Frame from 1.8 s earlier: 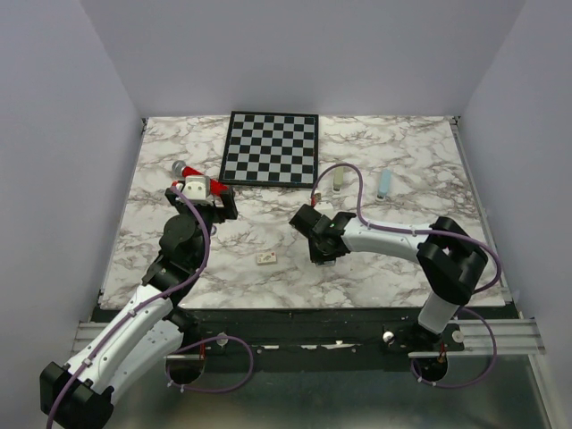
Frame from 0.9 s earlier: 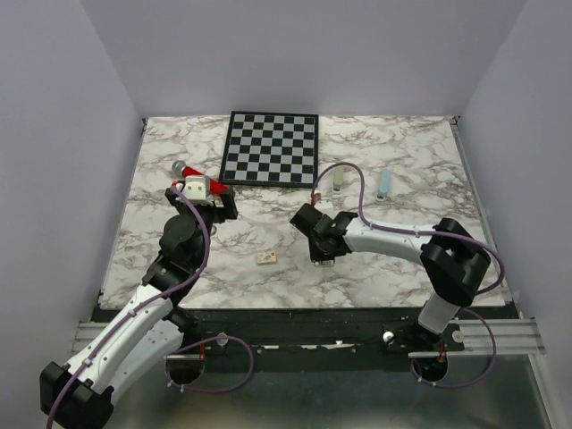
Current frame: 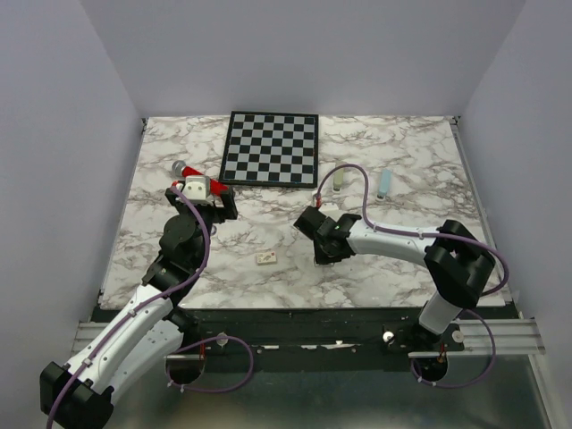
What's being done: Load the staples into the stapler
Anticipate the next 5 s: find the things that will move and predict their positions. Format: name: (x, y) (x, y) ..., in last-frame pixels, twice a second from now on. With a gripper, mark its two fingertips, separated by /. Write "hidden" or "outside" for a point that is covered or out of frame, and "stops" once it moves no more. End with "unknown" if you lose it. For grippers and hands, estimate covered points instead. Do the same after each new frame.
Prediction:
robot's right gripper: (322, 260)/(327, 259) (323, 259)/(326, 259) (321, 259)/(325, 258) (322, 259)/(324, 258) (323, 256)/(324, 256) (321, 255)/(325, 254) (321, 252)/(329, 253) (322, 254)/(329, 256) (323, 255)/(329, 256) (325, 256)/(327, 256) (324, 245)/(326, 246)

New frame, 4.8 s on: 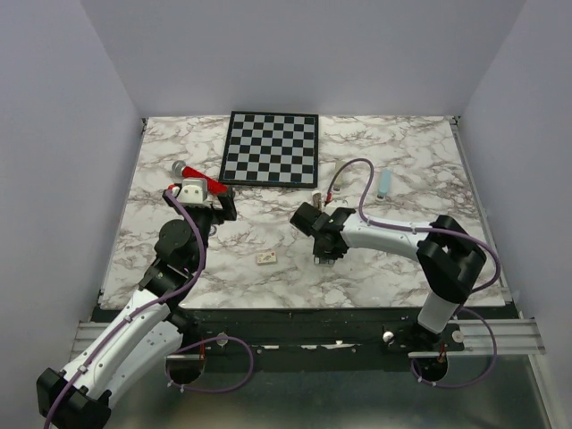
robot's right gripper: (325, 254)/(327, 255) (327, 232)/(329, 232) (322, 219)/(324, 219) (321, 222)/(323, 222) (322, 225)/(324, 224) (322, 225)/(323, 224) (322, 227)/(324, 226) (323, 223)/(324, 223) (321, 221)/(323, 220) (323, 226)/(325, 225) (323, 226)/(325, 225)

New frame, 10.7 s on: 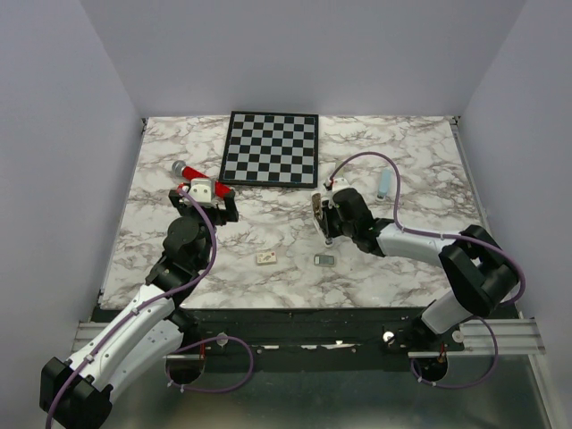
robot's right gripper: (322, 223)/(324, 222) (322, 223)/(324, 222) (323, 225)/(325, 224) (322, 224)/(324, 224) (322, 222)/(324, 222) (338, 231)/(340, 230) (352, 255)/(354, 255) (351, 255)/(359, 255) (349, 253)/(359, 253) (349, 259)/(357, 259) (350, 260)/(356, 260)

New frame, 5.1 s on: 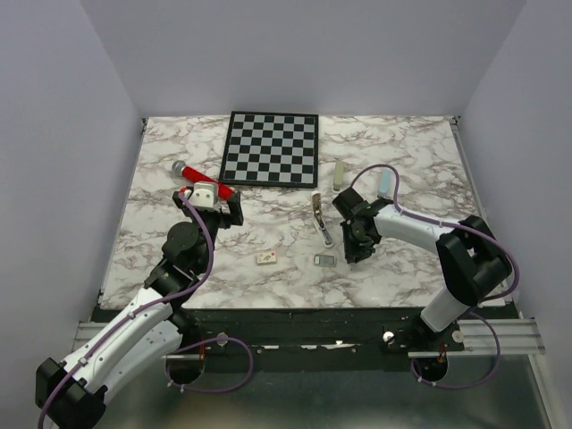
robot's right gripper: (350, 260)/(356, 260) (349, 259)/(355, 259) (351, 258)/(354, 258) (340, 232)/(342, 232) (323, 223)/(325, 223) stops

